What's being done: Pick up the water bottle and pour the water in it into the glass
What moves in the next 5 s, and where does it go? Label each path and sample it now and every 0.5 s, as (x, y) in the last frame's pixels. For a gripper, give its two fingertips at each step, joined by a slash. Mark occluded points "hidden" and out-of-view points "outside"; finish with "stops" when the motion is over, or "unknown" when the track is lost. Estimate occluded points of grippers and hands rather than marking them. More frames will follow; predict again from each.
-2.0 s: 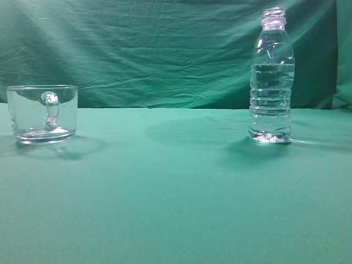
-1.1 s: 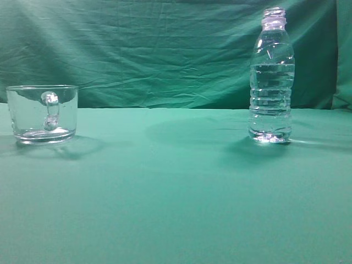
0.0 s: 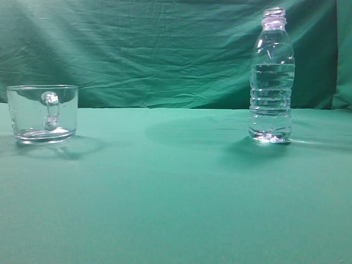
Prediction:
clear plastic water bottle: (272, 77) (272, 77) (272, 77) (272, 77) (272, 77) (272, 77) (272, 77) (271, 77) (271, 77) (264, 65) (257, 53)
robot's right gripper: outside outside (318, 1)/outside (279, 35)/(323, 42) (257, 80)/(298, 85) (247, 95)/(283, 99) (247, 88)/(280, 91) (250, 87)/(278, 90) (252, 87)/(277, 89) (255, 90)/(274, 91) (249, 73)/(267, 71)

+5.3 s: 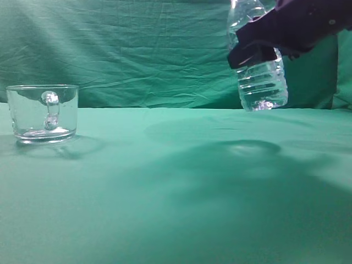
clear plastic water bottle: (253, 47) (206, 39) (161, 37) (126, 56) (105, 62) (98, 63) (96, 65) (97, 65) (103, 65) (107, 64) (108, 64)
robot's right gripper: (239, 62)/(256, 59) (203, 36)/(218, 32) (145, 48)/(159, 41) (113, 70)/(124, 59) (110, 83)/(116, 68) (100, 81)/(104, 65) (97, 86)/(99, 69) (102, 83)/(100, 65) (109, 82)/(104, 64) (113, 81)/(109, 63) (113, 81)/(109, 63)

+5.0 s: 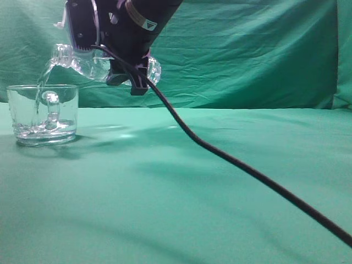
clear plastic water bottle: (108, 64) (102, 64) (114, 21) (153, 0) (224, 0) (262, 0) (268, 0) (299, 6) (297, 52) (288, 60) (279, 69)
robot's right gripper: (113, 81)/(109, 63) (105, 81)/(109, 65) (98, 28)/(116, 24) outside outside outside outside (290, 12)/(308, 11) (278, 69)/(296, 67) (254, 85)/(271, 84) (248, 91)/(264, 89)

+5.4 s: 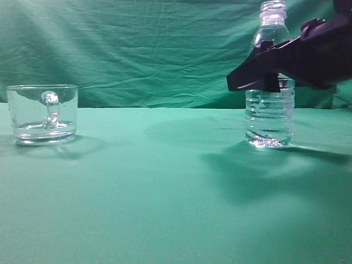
robot's right gripper: (243, 86)/(273, 85) (262, 35)/(296, 39) outside outside stops

